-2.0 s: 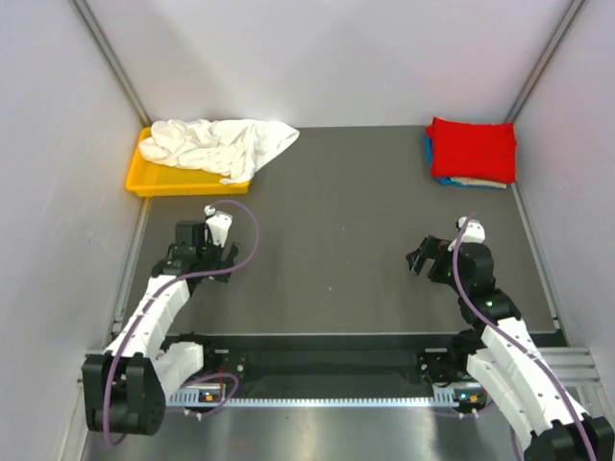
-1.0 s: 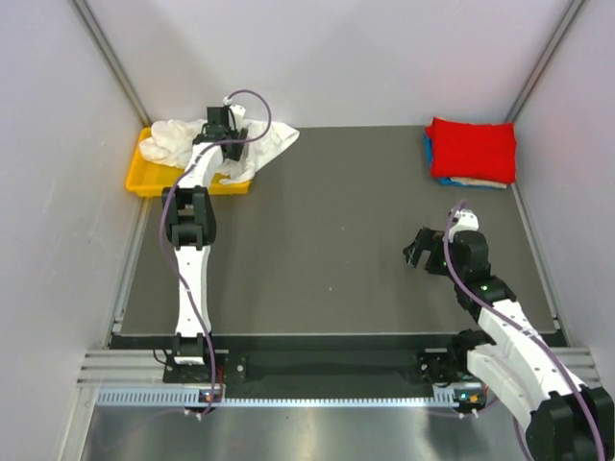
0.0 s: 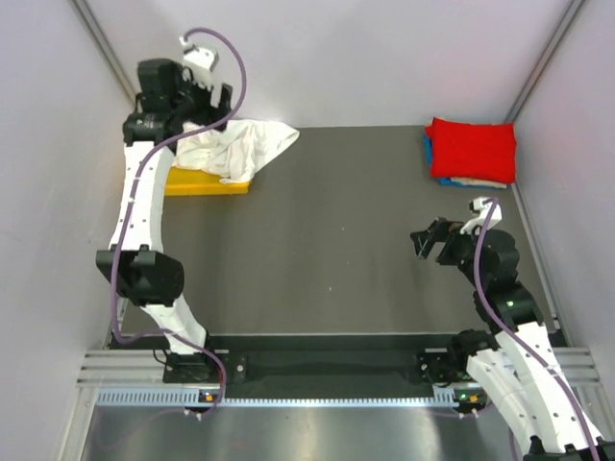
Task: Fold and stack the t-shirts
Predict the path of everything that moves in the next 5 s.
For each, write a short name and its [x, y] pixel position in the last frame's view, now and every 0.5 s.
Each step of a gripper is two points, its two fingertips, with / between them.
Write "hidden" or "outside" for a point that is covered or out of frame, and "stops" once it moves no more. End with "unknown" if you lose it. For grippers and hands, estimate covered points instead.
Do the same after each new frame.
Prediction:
white t-shirt with robot print: [219, 147] [219, 147] [219, 147] [214, 124] [318, 248] [325, 246] [325, 246] [327, 241] [333, 232] [314, 213] [325, 213]
robot's left gripper: [198, 100]/[231, 113] [217, 158]/[244, 161] [232, 163]/[233, 163] [209, 100]/[210, 100] [290, 158]/[290, 158] [278, 152]/[302, 159] [281, 271]/[294, 297] [298, 274]/[298, 274] [232, 204]/[232, 204] [209, 149]/[209, 149] [264, 178]/[276, 187]
robot's right gripper: [413, 233]/[445, 235] [411, 236]/[443, 237] [409, 236]/[440, 238] [412, 231]/[444, 231] [407, 228]/[436, 216] [389, 242]/[417, 242] [353, 286]/[375, 284] [376, 249]/[376, 249] [446, 219]/[446, 219] [442, 181]/[442, 181] [405, 181]/[405, 181]

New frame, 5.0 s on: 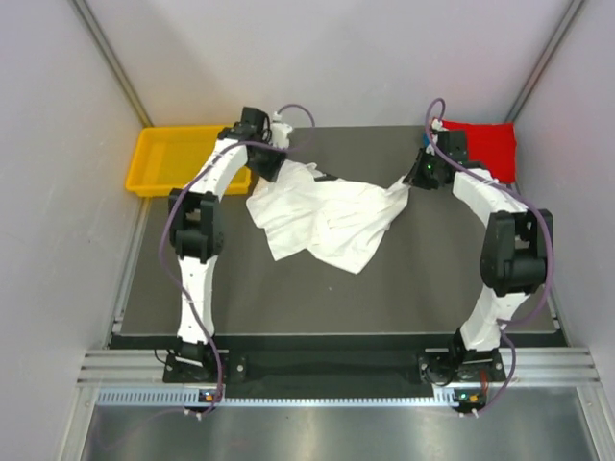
white t-shirt with robot print: [325, 213] [324, 210] [325, 209] [330, 224] [332, 238] [336, 221] [340, 204] [330, 236] [322, 240] stops
robot's left gripper: [262, 172]/[275, 181] [265, 235]/[274, 262] [279, 239]/[286, 259] [238, 226]/[238, 226] [230, 147]/[230, 147] [216, 59]/[216, 59] [230, 185]/[230, 185] [233, 315]/[234, 319] [220, 235]/[238, 250] [229, 250]/[237, 254] [235, 252]/[235, 252]
robot's right gripper: [406, 181]/[406, 181] [406, 195]/[406, 195] [415, 199]/[415, 199] [441, 222]/[441, 222] [436, 172]/[436, 172] [463, 46]/[463, 46] [439, 209]/[439, 209] [423, 300]/[430, 310] [403, 262]/[421, 266] [393, 293]/[396, 293] [451, 269]/[451, 269]

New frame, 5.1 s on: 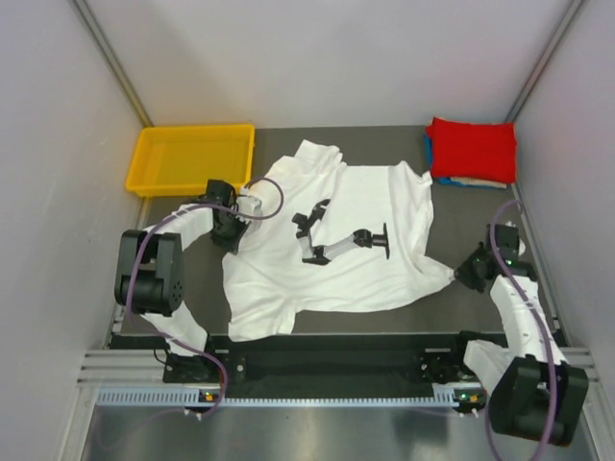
white t-shirt with robot print: [325, 241] [334, 243] [334, 243] [334, 243] [338, 244] [342, 231] [339, 221] [339, 221] [339, 221] [339, 221] [336, 250]
robot's left gripper: [235, 252]/[235, 252] [225, 248]/[236, 256] [256, 289]/[259, 314] [256, 311]/[247, 344] [250, 331]/[250, 331] [262, 257]/[262, 258] [261, 231]/[261, 232] [243, 212]/[261, 234] [224, 252]/[238, 274] [244, 265]/[244, 266] [228, 298]/[228, 298]
robot's right gripper: [459, 277]/[459, 277] [478, 299]/[480, 306] [458, 299]/[464, 314] [445, 295]/[453, 305] [454, 299]/[454, 299] [452, 272]/[452, 272] [441, 242]/[441, 242] [443, 213]/[463, 223] [444, 257]/[461, 269] [451, 261]/[451, 261] [459, 298]/[459, 298]

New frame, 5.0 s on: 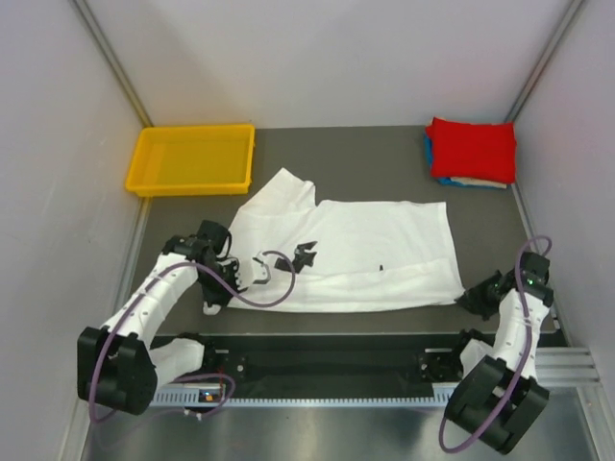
white t-shirt with robot print: [335, 253] [332, 263] [332, 263] [332, 263] [332, 263] [332, 264] [334, 282] [334, 284] [333, 284] [332, 283] [340, 266]
robot's left gripper: [226, 304]/[226, 304] [224, 250]/[235, 278] [266, 165]/[288, 177] [275, 169]/[293, 176] [288, 177]/[289, 178] [275, 188]/[275, 188] [247, 270]/[247, 270] [236, 292]/[238, 295] [218, 238]/[235, 255] [235, 241]/[244, 248] [288, 203]/[288, 204]
robot's right gripper: [458, 302]/[458, 302] [479, 258]/[490, 274] [450, 211]/[461, 219] [438, 206]/[450, 212] [438, 206]/[439, 207] [439, 214]/[439, 214] [438, 232]/[438, 232] [438, 260]/[438, 261] [441, 249]/[461, 257] [432, 247]/[443, 250] [458, 257]/[458, 257]

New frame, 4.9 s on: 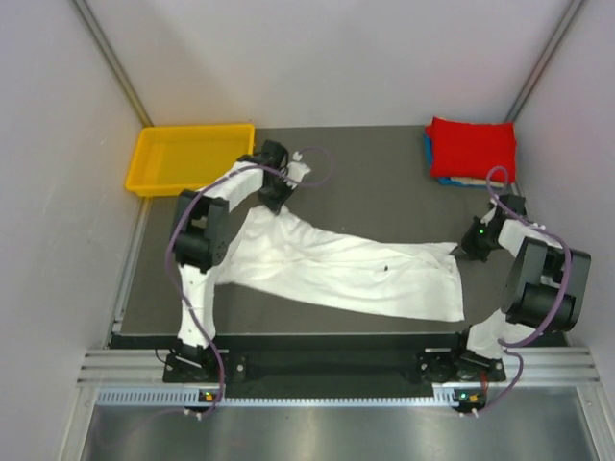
white t-shirt with robot print: [336, 271] [357, 239] [356, 228] [356, 228] [356, 228] [356, 228] [352, 228] [351, 229] [351, 229] [355, 229] [350, 222]
robot's left gripper: [278, 214]/[278, 214] [312, 165]/[312, 165] [316, 146]/[322, 149] [348, 167]/[363, 194] [403, 307]/[391, 334] [405, 322]/[405, 322] [338, 336]/[338, 336] [311, 232]/[318, 248] [255, 185]/[270, 194] [270, 174]/[281, 182] [285, 156]/[287, 157]
robot's right gripper: [454, 255]/[454, 255] [459, 260]/[459, 260] [445, 277]/[445, 277] [456, 269]/[466, 278] [454, 267]/[463, 276] [456, 274]/[456, 274] [435, 289]/[435, 289] [452, 231]/[467, 239] [358, 148]/[372, 152] [327, 148]/[334, 154] [344, 145]/[346, 147]

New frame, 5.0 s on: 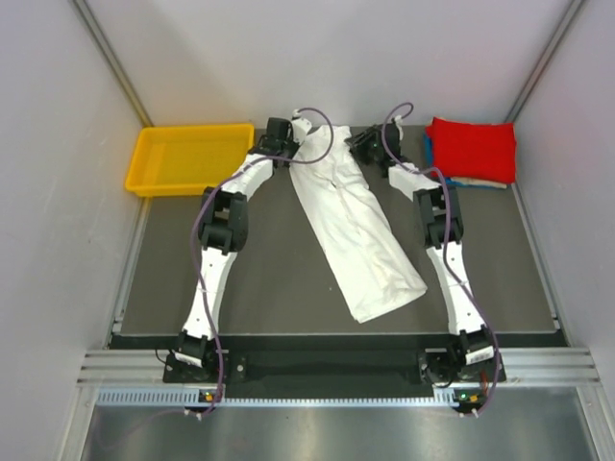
white t-shirt with robot print: [350, 221] [350, 221] [350, 221] [349, 221] [343, 221] [334, 210] [328, 197] stops
robot's left gripper: [284, 154]/[289, 158] [292, 197]/[304, 212] [356, 301]/[350, 325] [365, 303]/[362, 315] [349, 325]/[349, 325] [320, 270]/[320, 270] [301, 215]/[301, 215] [302, 209]/[303, 210] [286, 190]/[295, 199] [313, 247]/[318, 265] [316, 251]/[320, 267]
robot's right gripper: [346, 142]/[349, 146] [399, 168]/[416, 179] [428, 272]/[440, 277] [420, 283]/[425, 285] [417, 295]/[417, 295] [396, 249]/[396, 249] [366, 195]/[366, 195] [364, 188]/[365, 188] [388, 206]/[400, 209] [369, 232]/[379, 235] [373, 241]/[378, 242]

